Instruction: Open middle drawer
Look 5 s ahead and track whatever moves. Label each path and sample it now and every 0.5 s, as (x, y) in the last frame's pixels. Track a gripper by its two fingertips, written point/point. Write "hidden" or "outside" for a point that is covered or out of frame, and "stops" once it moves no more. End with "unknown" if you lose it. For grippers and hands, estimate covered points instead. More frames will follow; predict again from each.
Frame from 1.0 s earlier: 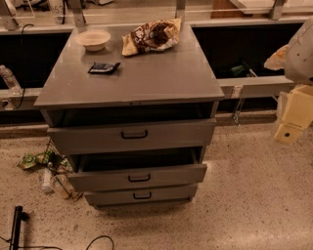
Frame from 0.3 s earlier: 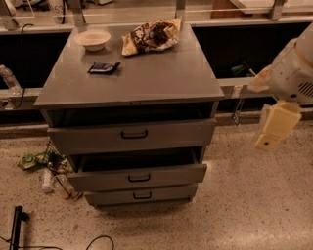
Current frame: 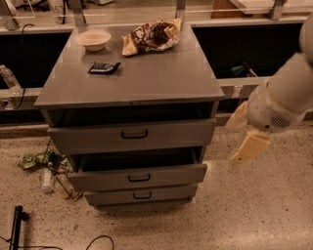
gray drawer with black handle: (138, 171) (138, 171) (138, 171) (138, 171) (138, 171) (138, 171) (138, 171) (138, 171) (138, 171) (138, 175) (138, 180)
robot gripper with yellow fingers: (227, 127)/(233, 160) (203, 167)/(205, 178) (185, 179)/(186, 183) (185, 177)/(186, 182) (179, 159)/(183, 198) (178, 151)/(185, 201) (179, 155)/(185, 200) (177, 157)/(183, 195) (175, 163)/(179, 188) (177, 173)/(179, 189) (179, 183)/(180, 191)

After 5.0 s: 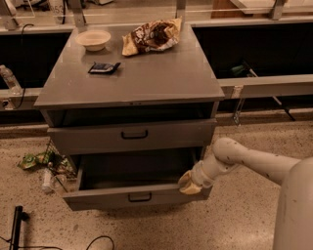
gray drawer with black handle: (138, 180) (138, 182) (138, 183) (138, 183) (138, 183) (138, 183) (138, 187) (139, 192) (139, 196) stops
robot gripper with yellow fingers: (179, 183)/(180, 191) (180, 188)/(182, 196) (179, 185)/(180, 192) (177, 177)/(178, 183) (175, 169)/(176, 173) (170, 181)/(171, 185) (170, 192)/(171, 196) (172, 203)/(173, 207) (173, 209)/(175, 212) (179, 197)/(181, 200) (192, 184)/(193, 189)

